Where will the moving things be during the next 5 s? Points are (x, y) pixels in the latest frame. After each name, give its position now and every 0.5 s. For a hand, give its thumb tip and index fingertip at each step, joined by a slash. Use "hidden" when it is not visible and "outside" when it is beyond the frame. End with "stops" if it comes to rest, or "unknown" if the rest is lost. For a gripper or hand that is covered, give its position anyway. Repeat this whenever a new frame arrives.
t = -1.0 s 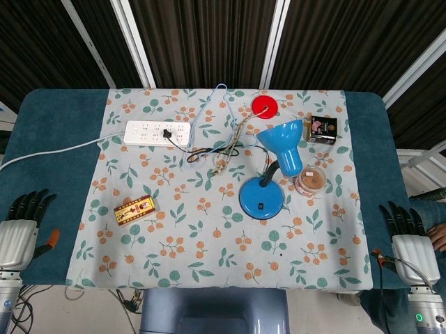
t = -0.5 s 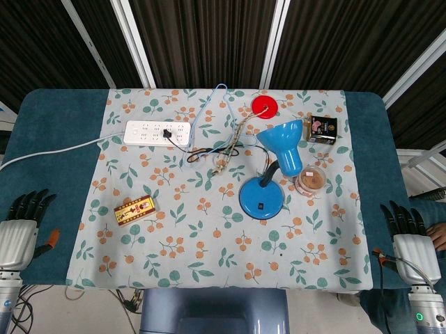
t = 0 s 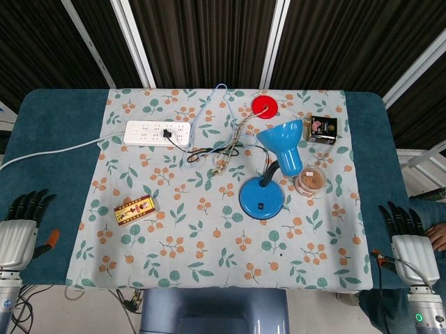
right robot hand: (374, 251)/(379, 205) (354, 252)/(353, 209) (313, 233)/(301, 202) (283, 231)/(267, 205) (277, 230)/(260, 205) (276, 230)/(260, 205) (275, 230)/(259, 205) (276, 229)/(260, 205) (277, 225)/(262, 202) (300, 222)/(293, 184) (346, 241)/(349, 193)
human hand: (430, 228)/(424, 237) (425, 233)/(426, 248) stops

